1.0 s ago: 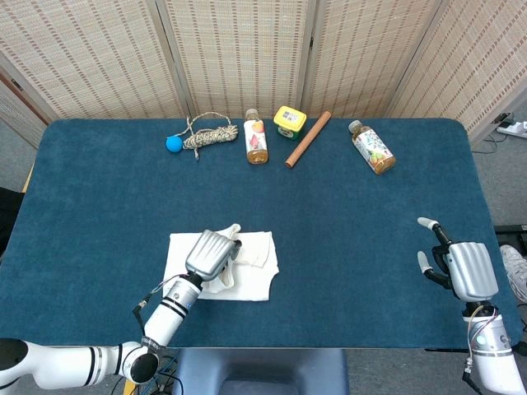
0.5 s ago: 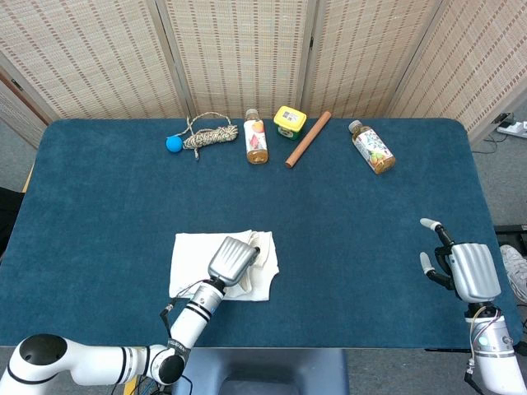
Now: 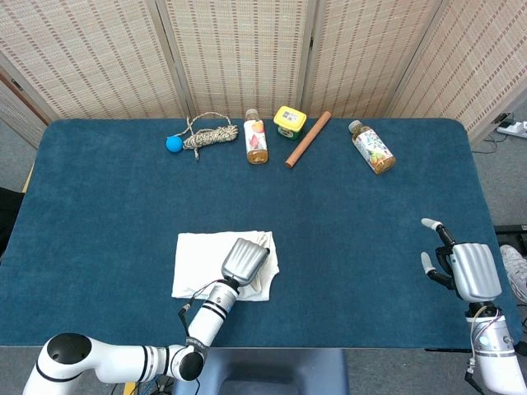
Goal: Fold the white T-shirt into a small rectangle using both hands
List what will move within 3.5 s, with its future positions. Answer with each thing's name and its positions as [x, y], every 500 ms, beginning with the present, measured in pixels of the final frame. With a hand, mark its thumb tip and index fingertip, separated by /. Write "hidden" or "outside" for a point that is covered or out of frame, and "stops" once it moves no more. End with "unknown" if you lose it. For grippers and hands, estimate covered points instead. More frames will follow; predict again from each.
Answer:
left hand: [262, 261]/[267, 253] [269, 266]/[275, 258] [271, 264]/[283, 246] [268, 265]/[286, 231] [253, 266]/[268, 235] [264, 285]/[284, 249] [247, 286]/[268, 247] [175, 262]/[182, 218]

